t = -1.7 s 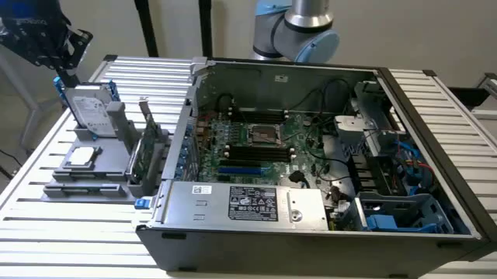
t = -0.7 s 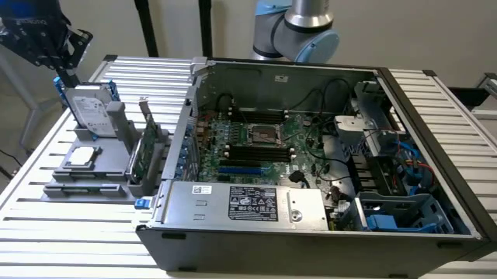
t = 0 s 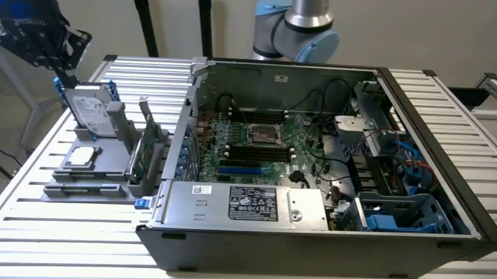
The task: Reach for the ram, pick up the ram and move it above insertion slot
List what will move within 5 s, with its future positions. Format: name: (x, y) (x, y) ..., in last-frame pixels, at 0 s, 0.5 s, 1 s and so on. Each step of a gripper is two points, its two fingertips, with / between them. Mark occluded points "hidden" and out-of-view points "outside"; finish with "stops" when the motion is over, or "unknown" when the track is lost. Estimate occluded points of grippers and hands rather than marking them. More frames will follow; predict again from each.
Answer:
gripper: (74, 84)/(74, 84) (69, 91)/(69, 91) (64, 101)/(63, 101) (58, 112)/(58, 112) (54, 122)/(54, 122) stops

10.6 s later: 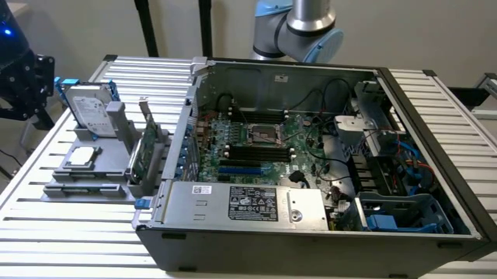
gripper: (48, 127)/(48, 127) (49, 129)/(49, 130) (50, 132)/(50, 132) (53, 133)/(53, 134) (54, 134)/(54, 134) (56, 130)/(52, 139) (58, 129)/(52, 144) (61, 133)/(54, 149) (63, 138)/(56, 154) (64, 143)/(58, 159) (66, 147)/(60, 163)

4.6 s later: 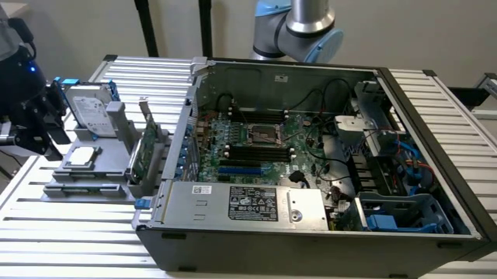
gripper: (65, 144)/(58, 160) (67, 148)/(60, 164) (69, 152)/(62, 168) (71, 155)/(65, 171) (73, 159)/(67, 174) (75, 162)/(69, 177) (77, 165)/(72, 180) (79, 168)/(74, 183) (81, 171)/(76, 186) (83, 174)/(78, 189) (85, 177)/(80, 192)

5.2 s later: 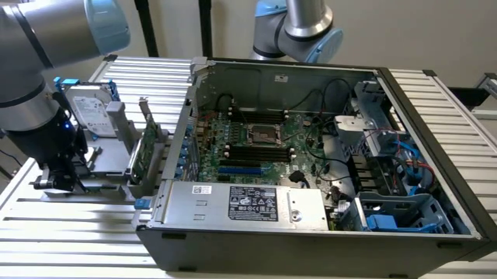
gripper: (85, 178)/(80, 193) (87, 179)/(83, 194) (89, 180)/(84, 195) (89, 181)/(84, 196) (89, 182)/(85, 197) (89, 185)/(85, 196) (87, 189)/(86, 192) stops

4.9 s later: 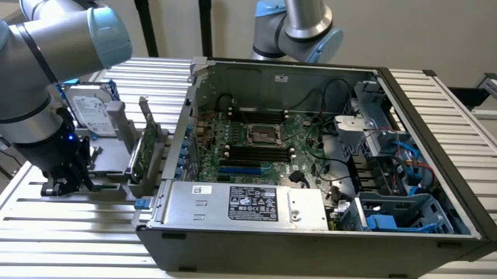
green RAM stick: (84, 189) (81, 186) (77, 181) (73, 175) (71, 168) (72, 161) (75, 152) (80, 144) (86, 134) (92, 123) (98, 112)
gripper: (87, 189)/(86, 191) (86, 187)/(85, 189) (83, 183)/(82, 185) (79, 177)/(78, 179) (76, 169)/(75, 171) (75, 162)/(75, 164) (79, 153)/(78, 155) (84, 144)/(84, 146) (94, 134)/(93, 136) (103, 123)/(102, 125) (112, 112)/(111, 114)

